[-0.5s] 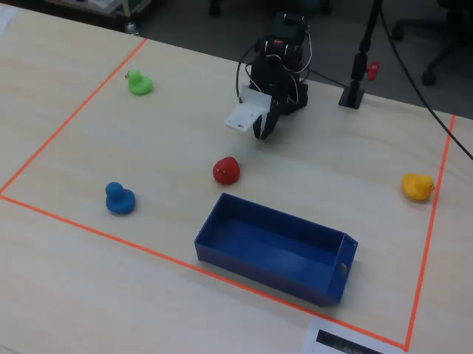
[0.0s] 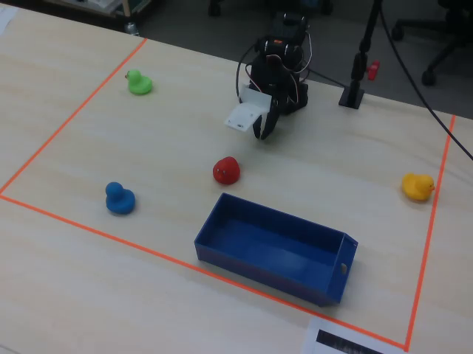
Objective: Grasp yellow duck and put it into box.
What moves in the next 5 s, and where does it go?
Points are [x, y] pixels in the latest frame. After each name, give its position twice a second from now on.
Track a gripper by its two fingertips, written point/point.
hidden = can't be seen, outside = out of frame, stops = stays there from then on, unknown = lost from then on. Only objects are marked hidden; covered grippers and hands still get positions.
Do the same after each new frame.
black robot gripper: [258, 138]/[262, 139] [258, 138]/[262, 139] [258, 138]/[262, 139] [258, 138]/[262, 139] [258, 138]/[262, 139] [258, 138]/[262, 139] [259, 139]/[263, 140] [279, 144]/[292, 143] [305, 149]/[327, 147] [334, 160]/[362, 153] [366, 171]/[394, 156]

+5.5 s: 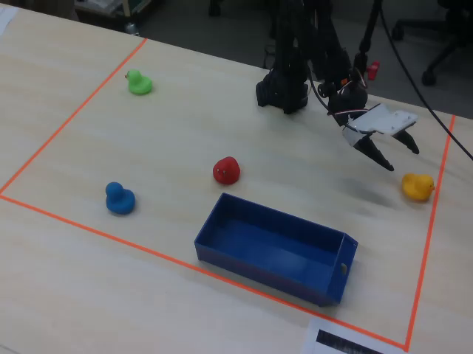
yellow rubber duck: [418, 187] [418, 187] [418, 187] [418, 187] [418, 187] [417, 186] [404, 189] [355, 204] [307, 219] [267, 233] [257, 238]
black robot gripper: [392, 170]/[418, 153] [416, 153]/[435, 136] [415, 173]/[435, 156] [418, 182]/[436, 165] [419, 189]/[437, 172] [421, 193]/[436, 178] [408, 196]/[417, 185] [354, 209]/[368, 203] [300, 222]/[318, 221] [257, 226]/[278, 228] [259, 191]/[273, 193]

